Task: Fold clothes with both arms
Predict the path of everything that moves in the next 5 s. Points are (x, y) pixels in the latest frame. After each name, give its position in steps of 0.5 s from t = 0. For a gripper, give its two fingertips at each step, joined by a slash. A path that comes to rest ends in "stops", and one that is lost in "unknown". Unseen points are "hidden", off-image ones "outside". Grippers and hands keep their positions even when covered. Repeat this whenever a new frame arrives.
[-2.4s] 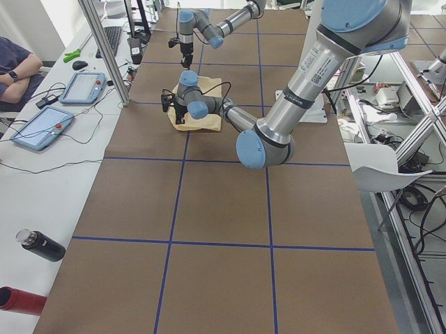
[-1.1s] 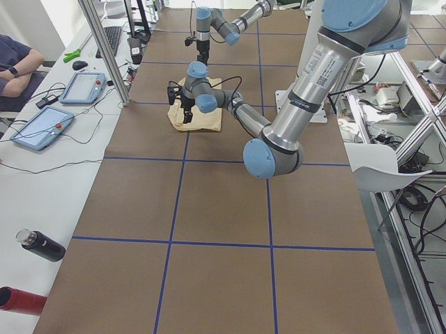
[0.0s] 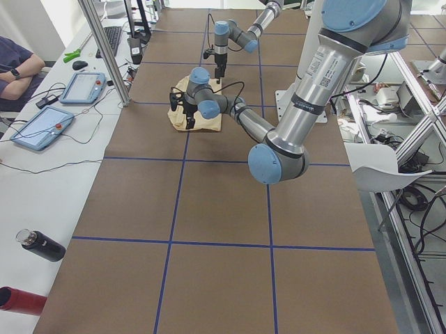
pale yellow garment: (197, 104) (197, 104) (197, 104) (197, 104) (197, 104) (197, 104) (198, 104) (198, 104) (206, 96) (215, 87) (226, 83)
robot's right gripper: (219, 84)/(223, 78) (219, 83)/(223, 78) (223, 81)/(223, 80) (223, 80)/(223, 80) (219, 80)/(221, 78) (217, 82)/(219, 79) (217, 83)/(218, 81) (218, 81)/(218, 80) (221, 74)/(221, 74) (233, 67)/(233, 67) (251, 66)/(251, 66)

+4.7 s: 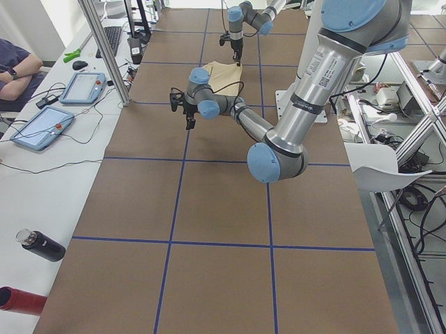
pale yellow garment: (219, 84) (231, 83) (237, 82) (239, 83) stops
robot's left gripper: (188, 129)/(185, 115) (188, 129)/(185, 115) (188, 129)/(185, 115) (192, 123)/(190, 108) (225, 110)/(219, 96) (247, 109)/(239, 97) (245, 112)/(237, 101) (243, 110)/(235, 99) (241, 111)/(233, 100) stops
robot's right gripper: (240, 66)/(240, 66) (258, 67)/(259, 67) (272, 69)/(272, 69) (267, 71)/(270, 67) (245, 69)/(250, 62) (231, 62)/(235, 56) (228, 60)/(232, 54) stops

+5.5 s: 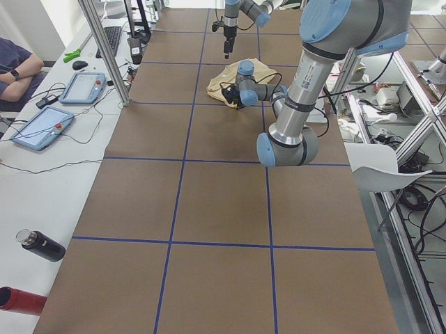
pale yellow garment: (241, 82) (238, 83) (233, 86) (228, 89) (220, 94) (211, 98) (208, 98) (205, 99) stops
robot's left gripper: (238, 109)/(235, 104) (236, 104)/(235, 103) (221, 103)/(221, 103) (205, 106)/(205, 105) (186, 108)/(185, 107) (174, 105)/(173, 105) (168, 99)/(168, 99) (166, 103)/(162, 94) (171, 109)/(166, 95) (183, 117)/(179, 101) (186, 121)/(183, 106)
robot's right gripper: (227, 59)/(231, 53) (227, 59)/(230, 53) (225, 56)/(228, 50) (222, 54)/(225, 48) (221, 55)/(224, 48) (221, 55)/(224, 49) (221, 55)/(223, 49) (220, 55)/(223, 49) (218, 64)/(220, 57) (220, 80)/(220, 71) (231, 89)/(227, 80)

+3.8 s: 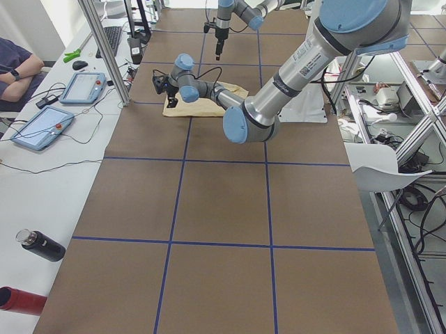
robot's left gripper: (168, 107)/(163, 93) (179, 115)/(175, 100) (185, 119)/(182, 104) stops
robot's right gripper: (218, 60)/(220, 53) (219, 75)/(220, 67) (228, 87)/(225, 78) (233, 92)/(229, 82) (234, 92)/(230, 84) (235, 93)/(231, 84) (235, 91)/(231, 83) (233, 88)/(230, 79) (234, 82)/(230, 74) (230, 87)/(226, 79) (229, 92)/(226, 86)

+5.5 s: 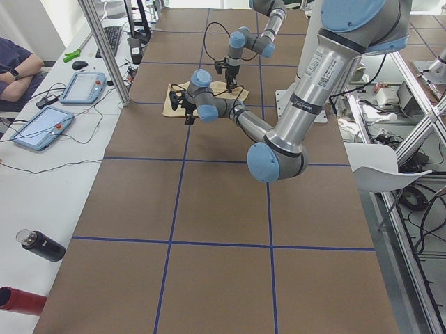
robot's right gripper: (230, 93)/(228, 89) (230, 91)/(229, 89) (230, 86)/(230, 86) (233, 82)/(233, 81) (232, 83)/(230, 77) (221, 87)/(218, 77) (214, 86)/(212, 77) (215, 86)/(212, 76) (214, 85)/(211, 75) (212, 80)/(209, 70) (206, 79)/(203, 69)

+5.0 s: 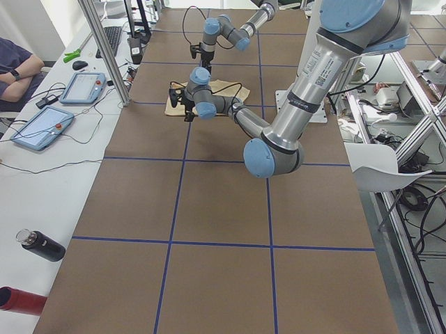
robot's left gripper: (186, 120)/(182, 105) (184, 118)/(181, 103) (182, 117)/(179, 102) (182, 117)/(179, 102) (181, 115)/(178, 100) (181, 115)/(178, 100) (188, 107)/(185, 92) (216, 101)/(212, 85) (240, 106)/(234, 92) (245, 111)/(238, 98) (244, 114)/(238, 102)
robot's right gripper: (206, 79)/(204, 69) (199, 82)/(197, 73) (190, 87)/(188, 77) (187, 88)/(185, 78) (185, 85)/(183, 75) (182, 78)/(179, 68) (186, 72)/(184, 63) (202, 60)/(202, 52) (216, 55)/(216, 48) stops

